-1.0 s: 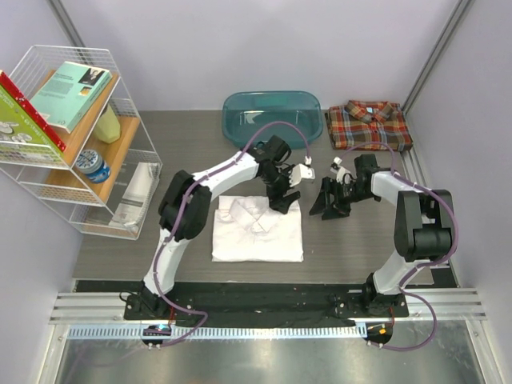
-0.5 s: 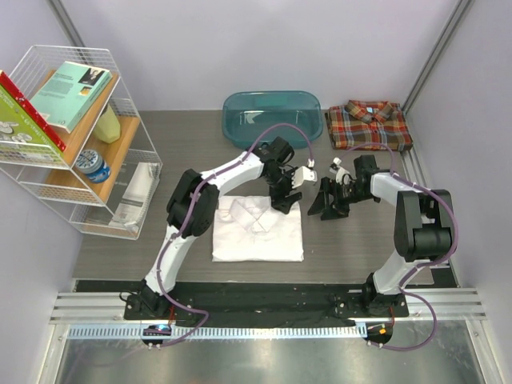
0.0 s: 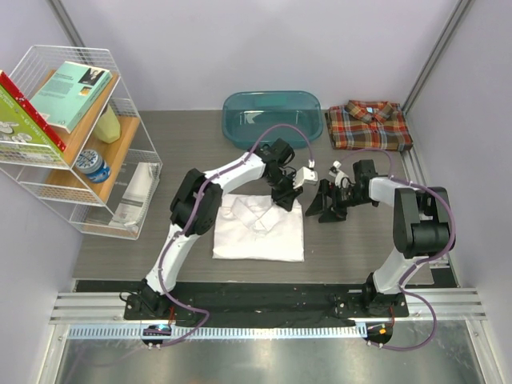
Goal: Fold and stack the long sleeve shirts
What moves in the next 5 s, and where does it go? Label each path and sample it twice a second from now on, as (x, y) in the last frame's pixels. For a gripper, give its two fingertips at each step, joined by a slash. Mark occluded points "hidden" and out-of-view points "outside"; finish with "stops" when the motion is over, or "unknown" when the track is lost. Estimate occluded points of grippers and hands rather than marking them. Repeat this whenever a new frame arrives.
folded white shirt: (258, 228) (261, 227) (264, 224) (269, 220) (299, 204) (332, 188) (338, 182) (338, 181) (339, 178) (341, 163) (345, 136)
teal plastic bin: (272, 119) (272, 119) (272, 119) (272, 119) (272, 119) (272, 119) (272, 119) (271, 119) (265, 121) (258, 125) (258, 125)
robot's left gripper: (292, 207)/(292, 211) (293, 202)/(293, 204) (292, 194)/(292, 195) (290, 187)/(291, 191) (266, 157)/(279, 177) (251, 154)/(265, 172) (267, 138)/(275, 157) (273, 131)/(281, 150) (246, 134)/(253, 149) (231, 125)/(246, 147) (223, 148)/(240, 168)
robot's right gripper: (306, 215)/(318, 220) (290, 210)/(301, 214) (288, 209)/(294, 214) (290, 209)/(290, 210) (329, 193)/(329, 193) (357, 171)/(357, 171) (359, 170)/(359, 170) (359, 168)/(359, 168) (358, 168)/(358, 168) (363, 142)/(363, 142) (362, 120)/(362, 120)

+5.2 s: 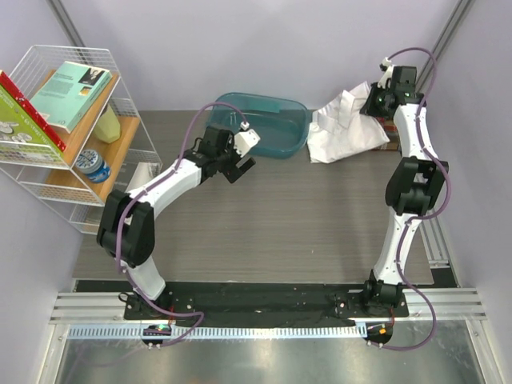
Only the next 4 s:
folded white shirt: (346, 128) (352, 118) (358, 114) (364, 115) (368, 119) (372, 124) stops
robot's left gripper: (222, 150)/(239, 171) (220, 154)/(238, 175) (220, 154)/(237, 175) (220, 156)/(237, 177) (219, 162)/(235, 182) (218, 165)/(235, 185) (218, 166)/(236, 185) (214, 156)/(235, 170) (205, 167)/(225, 175)
robot's right gripper: (361, 113)/(362, 113) (364, 107)/(364, 107) (372, 96)/(372, 96) (379, 95)/(380, 95) (387, 106)/(387, 106) (390, 114)/(405, 105) (404, 98)/(425, 93) (396, 103)/(403, 103) (352, 150)/(374, 150)

